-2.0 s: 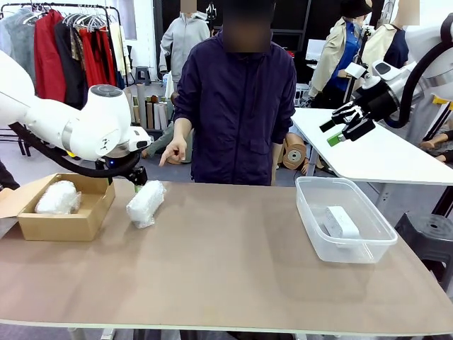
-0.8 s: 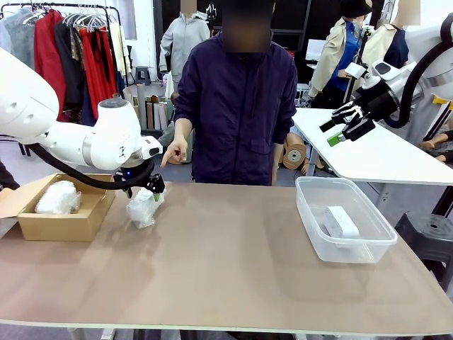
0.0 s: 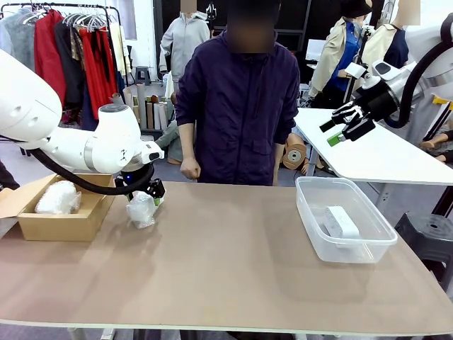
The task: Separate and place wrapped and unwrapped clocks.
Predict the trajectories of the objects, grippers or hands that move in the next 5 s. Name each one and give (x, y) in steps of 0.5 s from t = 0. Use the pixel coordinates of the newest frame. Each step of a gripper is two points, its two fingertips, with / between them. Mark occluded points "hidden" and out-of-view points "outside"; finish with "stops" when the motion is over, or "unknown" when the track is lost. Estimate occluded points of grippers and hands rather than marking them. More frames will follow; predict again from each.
bubble-wrapped white clock: (146, 204) (152, 202) (159, 199) (167, 191) (180, 163) (186, 139) (186, 123) (188, 116) stops
robot's left gripper: (157, 204)/(133, 200) (156, 205)/(136, 202) (157, 207)/(144, 204) (173, 193)/(161, 190) (183, 165)/(171, 160) (194, 141)/(182, 136) (192, 123)/(179, 118) (195, 117)/(181, 112) stops

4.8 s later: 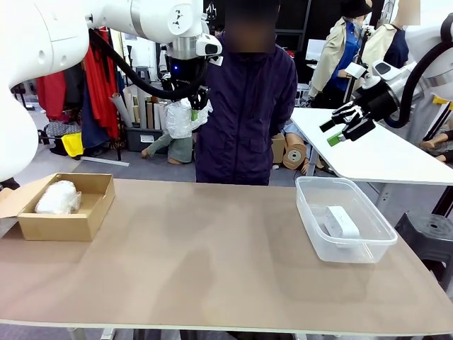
bubble-wrapped white clock: (188, 118) (185, 115) (173, 90) (119, 69) (84, 81) (78, 99) (72, 114) (65, 127) (52, 155) (57, 166) (62, 173)
robot's left gripper: (194, 119)/(181, 114) (194, 119)/(180, 114) (181, 93)/(165, 88) (129, 73)/(110, 68) (96, 84)/(75, 80) (88, 105)/(68, 102) (89, 104)/(70, 101) (74, 129)/(55, 127) (59, 164)/(41, 164) (69, 175)/(52, 175) (70, 177)/(53, 176)

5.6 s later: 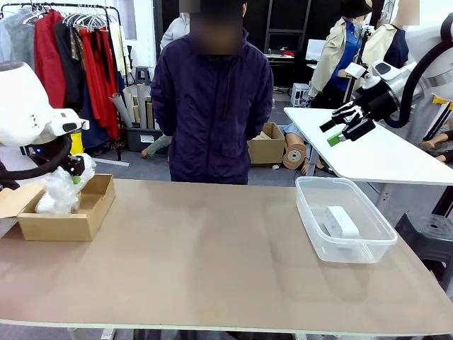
bubble-wrapped white clock: (69, 179) (78, 193) (80, 200) stops
robot's left gripper: (76, 182)/(61, 180) (84, 197)/(70, 195) (87, 207)/(73, 205) (89, 209)/(75, 208) (93, 206)/(70, 203) (100, 192)/(75, 189) (101, 191)/(75, 187) (101, 191)/(76, 187) (104, 195)/(79, 191) (118, 186)/(98, 187) (126, 160)/(117, 157)

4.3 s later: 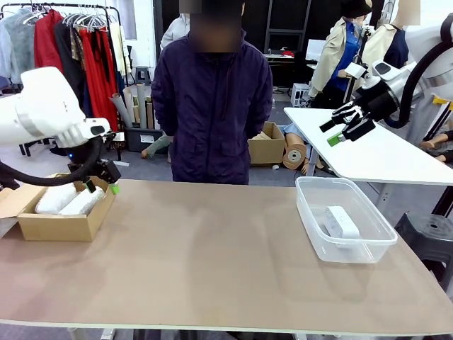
robot's left gripper: (116, 193)/(94, 191) (121, 173)/(108, 174) (133, 147)/(133, 141) (125, 128)/(136, 119) (126, 128)/(137, 119) (117, 131)/(130, 120) (111, 140)/(123, 127) stops

